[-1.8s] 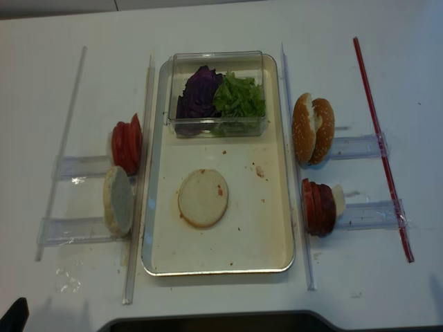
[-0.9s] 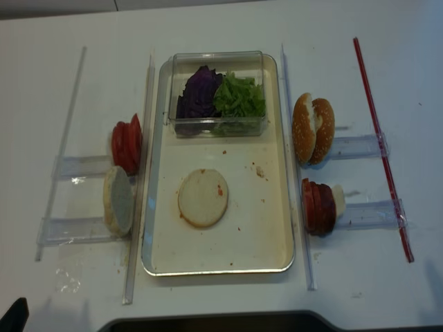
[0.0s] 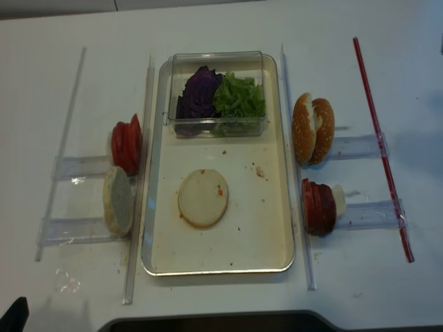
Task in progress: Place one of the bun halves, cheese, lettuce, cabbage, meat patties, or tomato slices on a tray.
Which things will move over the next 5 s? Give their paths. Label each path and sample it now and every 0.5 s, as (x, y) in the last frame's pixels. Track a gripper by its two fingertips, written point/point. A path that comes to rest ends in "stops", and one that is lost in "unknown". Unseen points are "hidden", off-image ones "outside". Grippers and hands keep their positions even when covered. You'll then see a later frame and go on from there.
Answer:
green lettuce leaf: (239, 98) (239, 98) (239, 98) (239, 98) (240, 99) (241, 101) (243, 104) (242, 89) (222, 83) (197, 81) (198, 147)
right gripper: outside (310, 41)/(355, 38) (238, 72)/(273, 66) (223, 88)/(258, 82) (223, 104)/(257, 98) (230, 105)/(251, 102) (238, 106)/(247, 105) (237, 83)/(242, 83) (213, 73)/(218, 73) (185, 68)/(190, 68) (186, 135)/(191, 134)

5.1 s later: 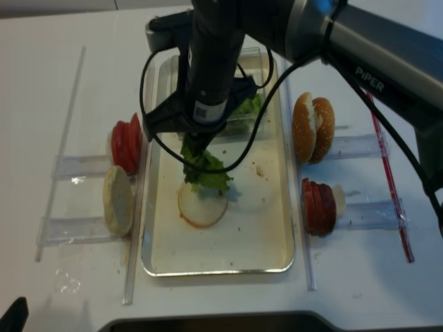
green lettuce leaf: (204, 168) (201, 198) (202, 206) (206, 199) stops
right gripper: (192, 156)/(197, 155) (190, 186)/(195, 185) (195, 190)/(200, 189) (178, 191)/(224, 164) (197, 149)/(246, 125) (234, 124)/(281, 106) (314, 140)/(348, 134) (395, 157)/(416, 163) outside outside outside

